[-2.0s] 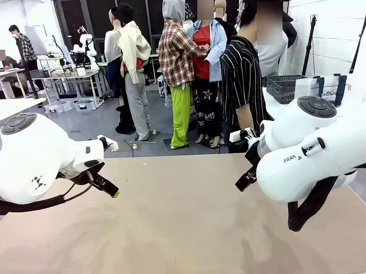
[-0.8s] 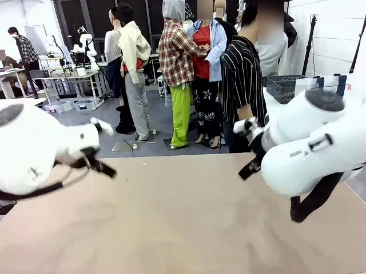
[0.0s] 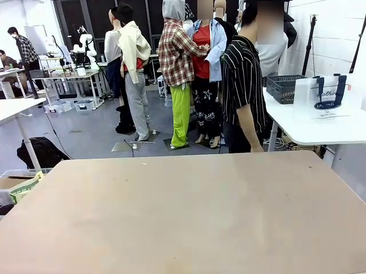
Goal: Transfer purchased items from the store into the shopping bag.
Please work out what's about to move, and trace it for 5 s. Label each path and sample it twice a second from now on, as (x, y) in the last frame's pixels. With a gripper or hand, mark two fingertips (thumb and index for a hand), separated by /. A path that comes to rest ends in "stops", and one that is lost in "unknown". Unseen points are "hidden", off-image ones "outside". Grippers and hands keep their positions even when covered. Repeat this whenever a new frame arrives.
white shopping bag with navy handles: (327, 98) (327, 98) (328, 97) (330, 96) (326, 89) (312, 78) (292, 78) (249, 85) (196, 98) (175, 113) (172, 129)
hand on the left: (265, 157)/(261, 163) (269, 134)/(262, 141) (283, 120)/(282, 125) (298, 106)/(302, 109) (302, 91)/(310, 92) (285, 83)/(292, 83) (257, 84)/(265, 83) (217, 88)/(223, 89) (177, 95)/(176, 99) (175, 99)/(166, 103) (181, 116)/(169, 119)
hand on the right: outside outside outside outside outside outside (259, 136)/(262, 138) (245, 142)/(248, 145) (232, 151)/(237, 154) (234, 159)/(238, 163) outside

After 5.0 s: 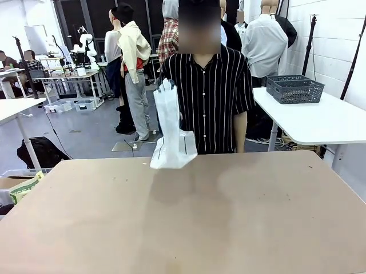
white shopping bag with navy handles: (172, 129) (169, 179) (173, 181) stops
hand on the left: (181, 116)/(169, 119) (184, 146)/(171, 150) (177, 142)/(169, 152) (172, 145)/(166, 156) (168, 154)/(163, 162) (164, 162)/(160, 168) outside outside outside outside outside
robot's left gripper: outside outside outside outside (27, 125)/outside (77, 117)/(55, 119) (74, 116)/(52, 119) (128, 104)/(111, 111) (158, 125)/(146, 135) (168, 128)/(155, 136) (171, 129)/(158, 137)
robot's right gripper: outside outside outside outside outside/(339, 100) (306, 103)/(277, 105) (307, 102)/(278, 105) (243, 110)/(217, 110) (220, 129)/(195, 127) (224, 141)/(198, 138) (221, 143)/(194, 142)

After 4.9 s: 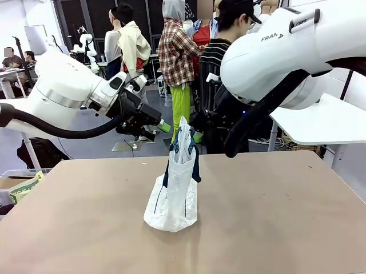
white shopping bag with navy handles: (175, 182) (175, 182) (175, 182) (175, 182) (175, 182) (175, 182) (172, 179) (164, 176) (146, 172) (138, 173) (144, 177)
dark gray plastic basket: hidden (297, 91) (297, 91) (295, 92) (285, 93) (276, 95) (263, 99) (250, 108) (240, 123) (241, 138) (246, 153)
brown spiral notebook: hidden hidden hidden hidden hidden hidden hidden hidden (235, 131) (239, 139) (246, 153)
hand on the left: outside outside (292, 90)/(299, 90) (289, 89)/(296, 90) outside outside outside outside outside outside (214, 127)/(210, 140)
hand on the right: outside outside outside outside outside outside outside outside (247, 107)/(252, 113) (254, 113)/(260, 120) (261, 123)/(269, 133)
robot's left gripper: (170, 131)/(157, 139) (184, 124)/(170, 132) (186, 133)/(169, 139) (186, 136)/(168, 142) (184, 139)/(166, 145) (181, 143)/(171, 146) (172, 145)/(171, 145) (140, 148)/(140, 149) (108, 154)/(107, 154) (95, 158)/(95, 158) (120, 156)/(120, 156)
robot's right gripper: (222, 142)/(196, 140) (211, 148)/(186, 146) (205, 149)/(180, 148) (206, 152)/(181, 152) (207, 156)/(184, 156) (200, 160)/(189, 161) (198, 160)/(197, 160) (196, 158)/(195, 158) (187, 157)/(186, 157) (188, 157)/(187, 157) (185, 161)/(185, 161)

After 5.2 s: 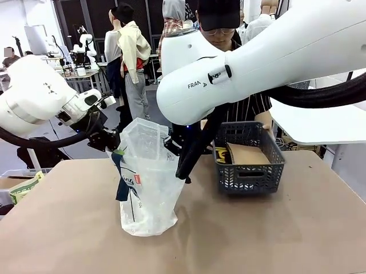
dark gray plastic basket: (248, 159) (248, 167) (249, 174) stops
brown spiral notebook: (249, 158) (249, 167) (250, 174) (250, 174) (250, 174) (251, 173) (253, 169) (255, 165) (250, 144) (242, 119) (242, 122)
yellow utility knife: (228, 162) (229, 171) (229, 178) stops
yellow tape measure: (224, 155) (225, 164) (226, 171) stops
hand on the left: (214, 127)/(210, 140) (214, 135)/(211, 151) (214, 141)/(211, 159) (214, 141)/(211, 159) (214, 141)/(211, 159) (220, 142)/(216, 159) (233, 145)/(230, 157) (246, 148)/(244, 156) (240, 131)/(241, 138) (230, 110)/(233, 116) (228, 112)/(232, 119)
hand on the right: (264, 127)/(272, 138) (263, 134)/(271, 144) (263, 139)/(271, 150) stops
robot's right gripper: (188, 163)/(187, 163) (188, 172)/(188, 172) stops

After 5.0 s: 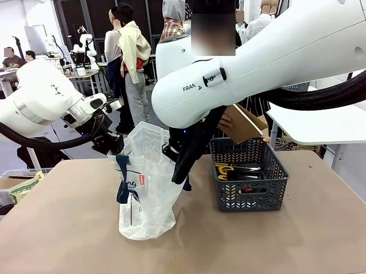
brown spiral notebook: (242, 122) (242, 124) (238, 124) (229, 120) (205, 109) (161, 94) (136, 92) (149, 144) (144, 176) (146, 186) (146, 186)
hand on the left: (228, 112)/(232, 119) (227, 115)/(231, 123) (222, 116)/(226, 124) (212, 115)/(215, 123) (189, 106)/(191, 114) (152, 90)/(151, 96) (140, 89)/(131, 89) (146, 108)/(139, 111) (161, 116)/(155, 121) (225, 145)/(229, 145) (249, 174)/(252, 182)

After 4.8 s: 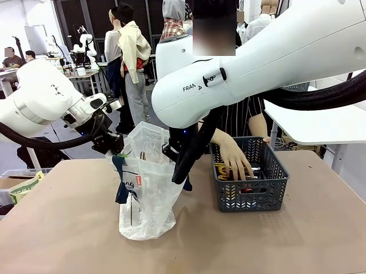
black stapler: (242, 176) (242, 176) hidden hidden hidden (157, 159) hidden hidden hidden hidden hidden
yellow utility knife: (229, 178) (231, 179) (232, 179) (232, 179) (233, 179) (233, 179) (233, 179) (233, 179) (235, 179) (242, 179) (246, 174)
hand on the left: (247, 169)/(253, 177) (252, 182)/(250, 190) outside outside outside (162, 145)/(146, 156) (212, 154)/(211, 160) (237, 167)/(238, 173) (245, 176)/(246, 183) (253, 174)/(259, 180) (254, 165)/(262, 169)

